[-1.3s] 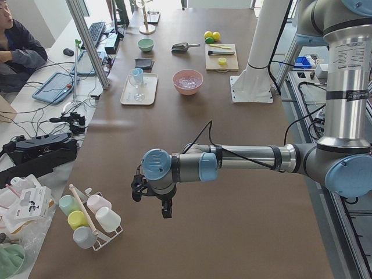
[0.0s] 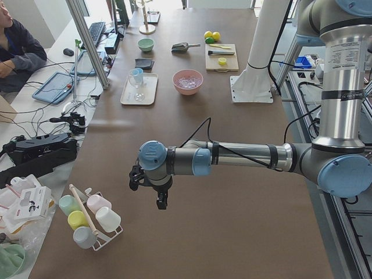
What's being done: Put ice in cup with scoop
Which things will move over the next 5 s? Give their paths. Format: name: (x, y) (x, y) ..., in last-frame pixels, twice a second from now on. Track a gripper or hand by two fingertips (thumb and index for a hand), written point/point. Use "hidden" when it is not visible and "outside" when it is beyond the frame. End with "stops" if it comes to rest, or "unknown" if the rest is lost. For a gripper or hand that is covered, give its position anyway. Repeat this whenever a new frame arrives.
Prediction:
metal scoop: (183, 47) (183, 47) (183, 47) (183, 47) (183, 47) (183, 47) (181, 45) (180, 40) (178, 36) (179, 34) (180, 31)
human hand: (1, 68)/(0, 74) (7, 74)/(5, 80) (13, 81)/(10, 86) (17, 85)/(13, 90) (17, 85)/(13, 90) (17, 85)/(13, 90) (17, 86)/(13, 90) (17, 86)/(13, 90) (17, 86)/(13, 91) (12, 73)/(9, 78) (6, 60)/(4, 64)
robot's left gripper: (165, 205)/(167, 184) (163, 192)/(169, 174) (165, 178)/(173, 162) (166, 165)/(177, 152) (170, 147)/(182, 138) (177, 134)/(190, 127) (177, 128)/(190, 121) (176, 121)/(190, 115) (174, 115)/(188, 110) (174, 110)/(188, 106) (180, 102)/(193, 100)
robot's right gripper: (183, 11)/(182, 6) (181, 16)/(181, 12) (180, 26)/(182, 21) (184, 36)/(186, 31) (192, 47)/(193, 41) (196, 51)/(196, 45) (196, 52)/(196, 47) (195, 50)/(195, 48) (192, 42)/(192, 41) (190, 35)/(189, 33) (189, 32)/(187, 31)

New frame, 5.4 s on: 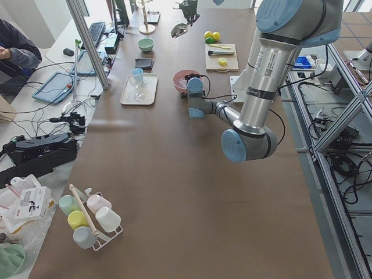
metal scoop: (180, 30) (181, 33) (181, 37) (182, 42) (183, 48) (185, 53) (187, 58) (188, 62) (188, 65) (187, 67) (186, 69)
robot's right gripper: (190, 28)/(187, 27) (186, 22)/(183, 21) (184, 24)/(181, 23) (182, 28)/(179, 28) (185, 31)/(182, 31) (186, 37)/(183, 37) (187, 40)/(184, 41) (189, 43)/(186, 43) (190, 45)/(187, 45) (190, 47)/(187, 47) (189, 50)/(186, 50)

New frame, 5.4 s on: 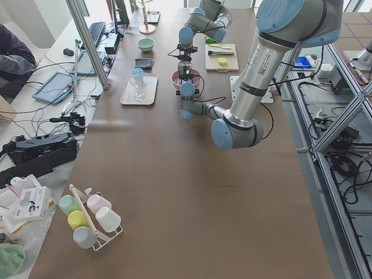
metal scoop: (185, 70) (182, 71) (180, 72) (180, 71) (180, 71) (180, 70) (178, 62) (177, 54) (172, 52) (166, 53) (159, 54)
robot's left gripper: (180, 93)/(193, 92) (180, 93)/(193, 92) (180, 93)/(193, 92) (180, 94)/(193, 93) (181, 94)/(193, 93) (180, 94)/(193, 93) (181, 95)/(193, 94) (180, 97)/(193, 95) (181, 97)/(194, 95) (179, 97)/(192, 93) (174, 103)/(187, 97)
robot's right gripper: (188, 53)/(185, 52) (187, 56)/(184, 55) (186, 58)/(183, 57) (186, 59)/(183, 58) (186, 60)/(183, 59) (187, 61)/(184, 60) (188, 59)/(186, 58) (186, 55)/(184, 54) (182, 54)/(180, 52) (177, 53)/(175, 51) (175, 50)/(173, 49)

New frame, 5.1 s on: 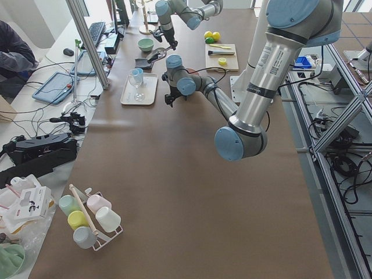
metal scoop: (158, 55) (148, 55) (146, 55) (148, 56) (150, 55) (149, 55) (151, 47) (153, 39) (157, 33) (166, 31) (174, 31)
robot's left gripper: (172, 105)/(185, 99) (166, 121)/(178, 114) (160, 141)/(172, 132) (164, 175)/(171, 160) (172, 209)/(173, 188) (174, 216)/(174, 194) (174, 213)/(173, 191) (177, 219)/(175, 196) (178, 222)/(176, 199) (177, 219)/(175, 197) (176, 219)/(175, 196)
robot's right gripper: (174, 50)/(172, 49) (163, 50)/(161, 48) (160, 51)/(159, 50) (165, 47)/(164, 46) (166, 46)/(164, 44) (164, 45)/(163, 44) (164, 44)/(162, 43) (164, 35)/(163, 33) (173, 29)/(172, 28) (185, 26)/(185, 24) (189, 31)/(189, 29)

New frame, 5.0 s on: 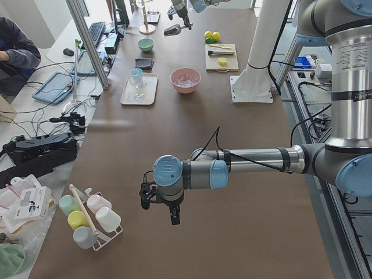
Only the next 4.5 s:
metal scoop: (174, 30) (176, 36) (177, 43) (179, 47) stops
robot's right gripper: (189, 30)/(189, 29) (189, 40)/(189, 39) (191, 48)/(191, 46) (192, 49)/(193, 48) (192, 51)/(192, 45) (185, 43)/(186, 37) (172, 17)/(174, 12) (179, 3)/outside (186, 4)/outside (186, 4)/outside

